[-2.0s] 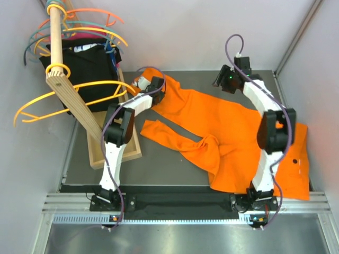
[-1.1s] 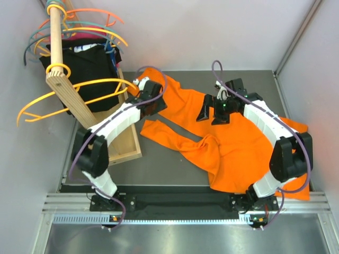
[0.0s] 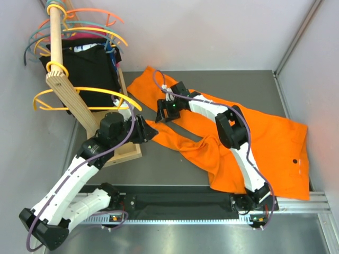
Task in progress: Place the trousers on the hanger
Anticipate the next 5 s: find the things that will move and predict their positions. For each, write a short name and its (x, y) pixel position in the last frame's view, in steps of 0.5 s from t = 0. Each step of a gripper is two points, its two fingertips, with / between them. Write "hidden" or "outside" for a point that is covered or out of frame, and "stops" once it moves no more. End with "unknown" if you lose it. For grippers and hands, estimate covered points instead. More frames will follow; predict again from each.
empty yellow hanger: (85, 99) (89, 94) (79, 96) (78, 95) (77, 94) (74, 96) (79, 96) (75, 95) stops
robot's left gripper: (152, 133)/(158, 132) (151, 137)/(157, 136) (152, 144)/(159, 144) (148, 143)/(154, 142) (147, 142)/(153, 142) (147, 143)/(153, 142) (147, 143)/(153, 142) (146, 143)/(152, 142) (146, 141)/(152, 141) (145, 140)/(151, 139) (146, 151)/(152, 150)
robot's right gripper: (156, 123)/(165, 121) (158, 125)/(158, 125) (171, 106)/(173, 106) (157, 122)/(165, 122) (162, 120)/(173, 118) (164, 121)/(171, 119) (166, 130)/(166, 130) (159, 126)/(167, 125) (158, 133)/(158, 133) (170, 107)/(170, 108) (183, 96)/(191, 101)

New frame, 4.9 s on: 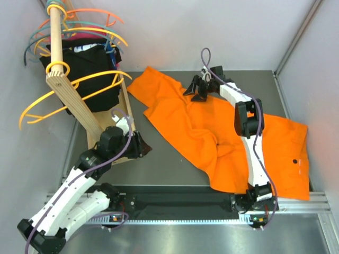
empty yellow hanger: (74, 95) (77, 95) (76, 97) (76, 94) (76, 95) (76, 95) (76, 94) (80, 92) (79, 94) (77, 97) (76, 99)
robot's left gripper: (146, 149)/(152, 149) (151, 165)/(156, 165) (167, 124)/(175, 122) (151, 118)/(159, 113) (141, 119)/(148, 114) (145, 122)/(150, 118) (147, 118)/(147, 118) (132, 102)/(132, 102) (117, 106)/(117, 106) stops
robot's right gripper: (182, 95)/(190, 100) (193, 83)/(203, 86) (206, 98)/(218, 102) (219, 105)/(231, 109) (222, 112)/(235, 117) (223, 113)/(236, 118) (227, 118)/(240, 125) (245, 133)/(261, 143) (277, 152)/(286, 163) (282, 175)/(288, 186) (290, 168)/(292, 189)

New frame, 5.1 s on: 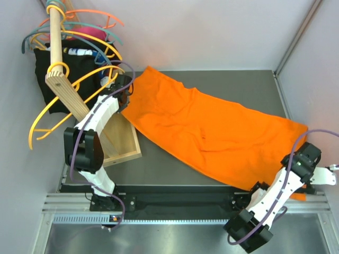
orange trousers: (225, 134) (225, 134) (225, 134) (225, 134) (225, 134) (225, 134) (221, 132) (216, 128) (214, 121) (216, 119) (216, 118)
robot's left gripper: (118, 109)/(118, 109) (118, 112)/(118, 112) (116, 113)/(116, 113) (116, 112)/(116, 112) (116, 113)/(116, 113) (117, 113)/(117, 113) (118, 113)/(118, 113) (120, 108)/(120, 108) (124, 100)/(124, 100) (124, 94)/(124, 94) (127, 89)/(127, 89)
robot's right gripper: (291, 170)/(291, 189) (292, 183)/(288, 195) (296, 194)/(292, 201) (299, 188)/(293, 200) (300, 188)/(296, 197) (297, 193)/(297, 193) (297, 174)/(297, 174) (300, 142)/(300, 142) (300, 115)/(300, 115) (304, 113)/(304, 113) (294, 109)/(305, 116)

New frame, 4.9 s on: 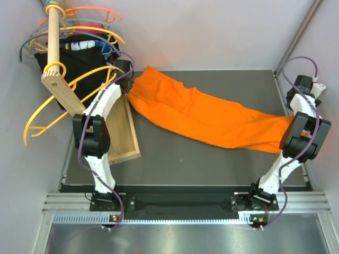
empty yellow hanger: (72, 97) (72, 97) (74, 97) (84, 94) (84, 97) (87, 92) (92, 91) (93, 92) (93, 94) stops
wooden clothes rack: (85, 91) (85, 91) (86, 90) (92, 88) stops
robot's left gripper: (127, 89)/(127, 89) (128, 89)/(128, 89) (131, 85)/(131, 85) (149, 81)/(149, 81) (154, 80)/(154, 80) (144, 72)/(144, 72) (137, 67)/(137, 67) (137, 79)/(148, 73) (142, 80)/(153, 75) (154, 99)/(162, 95) (154, 106)/(162, 103)
robot's right gripper: (295, 110)/(305, 117) (226, 76)/(243, 80) (167, 80)/(175, 81) (219, 65)/(227, 70) (224, 70)/(233, 76) (222, 84)/(231, 91) (221, 88)/(231, 94) (225, 98)/(238, 106) (223, 100)/(234, 103) (222, 108)/(229, 109) (219, 110)/(223, 110)

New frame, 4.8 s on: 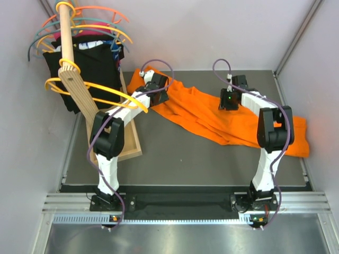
empty yellow hanger: (95, 94) (96, 95) (96, 96) (95, 97) (96, 94) (92, 92) (83, 92) (75, 92) stops
wooden clothes rack: (93, 88) (93, 88) (93, 88) (93, 88) (93, 88) (91, 88) (88, 88) stops
robot's left gripper: (155, 103)/(163, 99) (152, 105)/(161, 101) (152, 107)/(160, 104) (153, 114)/(161, 110) (153, 99)/(161, 95) (156, 96)/(160, 94) (152, 101)/(152, 101) (134, 109)/(134, 109) (138, 112)/(139, 112) (151, 102)/(152, 102) (159, 89)/(165, 87)
robot's right gripper: (219, 109)/(225, 109) (220, 110)/(220, 110) (225, 104)/(225, 104) (230, 89)/(230, 89) (231, 101)/(246, 104) (229, 101)/(241, 104) (205, 105)/(216, 107) (201, 110)/(213, 111) (201, 113)/(213, 114) (204, 111)/(216, 112) (222, 110)/(236, 113)

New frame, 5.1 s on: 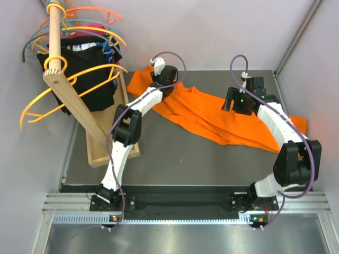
robot's left gripper: (157, 83)/(163, 81) (144, 81)/(150, 77) (142, 73)/(146, 70) (145, 75)/(148, 72) (146, 79)/(149, 76) (146, 79)/(149, 76) (146, 79)/(149, 76) (146, 81)/(149, 78) (145, 81)/(150, 76) (144, 77)/(149, 71) (138, 81)/(143, 76)
robot's right gripper: (223, 109)/(237, 112) (229, 106)/(242, 110) (261, 106)/(273, 113) (268, 110)/(279, 117) (282, 117)/(293, 124) (289, 114)/(297, 120) (292, 121)/(293, 122) (305, 122)/(305, 122) (304, 122)/(309, 124) (256, 96)/(273, 100) (200, 112)/(211, 112)

